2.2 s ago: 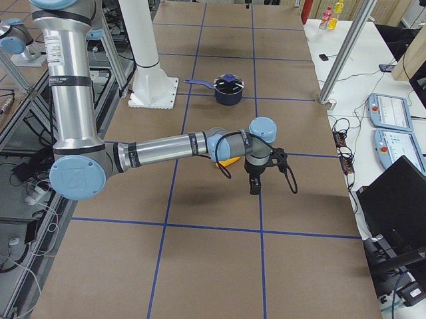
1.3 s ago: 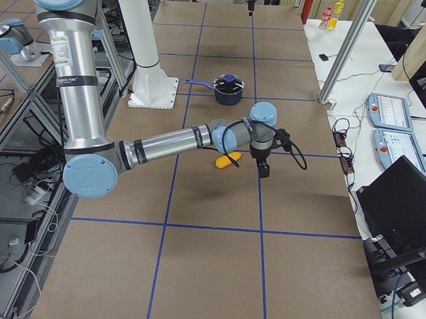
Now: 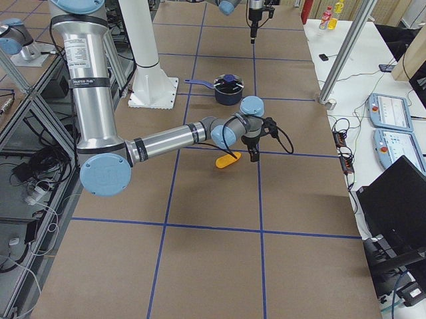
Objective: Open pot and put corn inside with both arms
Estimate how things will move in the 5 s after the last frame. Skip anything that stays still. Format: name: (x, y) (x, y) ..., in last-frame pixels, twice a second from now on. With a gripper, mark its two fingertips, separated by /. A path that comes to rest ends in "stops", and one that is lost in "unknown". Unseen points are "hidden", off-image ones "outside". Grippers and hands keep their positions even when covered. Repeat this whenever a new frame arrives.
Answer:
yellow corn cob: (228, 159) (228, 159) (228, 159) (228, 159) (228, 159) (229, 159) (231, 156) (237, 143) (241, 127) (242, 119) (241, 118)
robot's left gripper: (254, 38)/(252, 44) (249, 48)/(246, 54) (242, 54)/(239, 61) (240, 55)/(237, 63) (240, 55)/(237, 63) (240, 55)/(237, 63) (239, 55)/(236, 63) (234, 60)/(231, 68) (233, 67)/(229, 75) (232, 71)/(228, 80) (231, 74)/(227, 83)
robot's right gripper: (246, 144)/(252, 160) (236, 144)/(244, 158) (230, 146)/(238, 160) (225, 151)/(233, 164) (222, 154)/(230, 166) (221, 158)/(225, 164) (224, 156)/(228, 163) (230, 144)/(234, 151) (235, 125)/(239, 131) (235, 119)/(239, 125) (234, 118)/(238, 124)

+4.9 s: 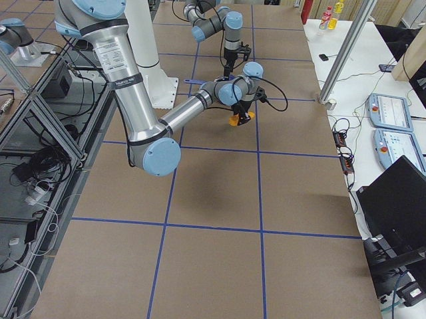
yellow corn cob: (242, 118) (241, 119) (240, 119) (238, 114) (234, 104) (230, 94) (225, 85) (225, 81) (228, 79) (230, 80) (230, 85)
glass lid with blue knob: (229, 82) (229, 82) (229, 82) (232, 79) (237, 72) (242, 65) (249, 55) (253, 44) (255, 37) (253, 34) (249, 32)
robot's left gripper: (230, 73)/(226, 82) (231, 77)/(228, 85) (231, 78)/(228, 84) (231, 77)/(228, 83) (234, 74)/(232, 79) (241, 64)/(239, 69) (250, 51)/(247, 56) (256, 39)/(252, 43) (257, 32)/(253, 36) (257, 29)/(253, 33) (255, 26)/(251, 30)
robot's right gripper: (234, 118)/(239, 124) (233, 118)/(238, 124) (232, 119)/(237, 125) (232, 118)/(236, 124) (230, 108)/(234, 114) (224, 95)/(228, 101) (218, 85)/(221, 91) (218, 80)/(222, 85) (221, 79)/(225, 85) (225, 79)/(229, 84) (224, 72)/(230, 83)

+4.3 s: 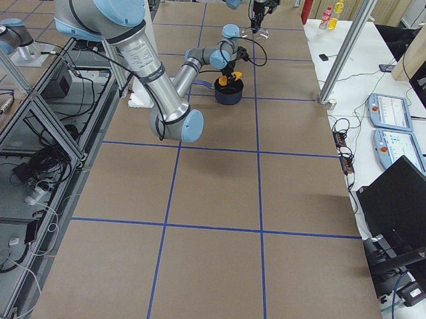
yellow corn cob: (230, 78) (230, 83) (229, 88) (229, 92) stops
glass lid with blue knob: (255, 34) (250, 33) (246, 32) (241, 31) (239, 31) (238, 33) (238, 35) (237, 37) (237, 40) stops
robot's left gripper: (257, 30)/(253, 34) (256, 28)/(252, 32) (251, 24)/(247, 28) (242, 26)/(238, 29) (238, 27)/(235, 30) (238, 28)/(235, 31) (239, 29)/(236, 32) (239, 31)/(236, 34) (239, 34)/(236, 36) stops
robot's right gripper: (224, 79)/(228, 84) (225, 76)/(229, 83) (225, 70)/(232, 81) (229, 68)/(236, 79) (231, 68)/(238, 80) (232, 71)/(239, 82) stops

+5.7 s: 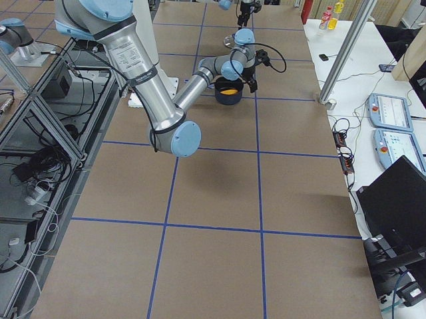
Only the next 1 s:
robot's left gripper: (244, 27)/(239, 31) (250, 11)/(246, 15) (247, 2)/(244, 7)
robot's right gripper: (245, 80)/(252, 92) (261, 108)/(267, 122) (262, 154)/(269, 170)

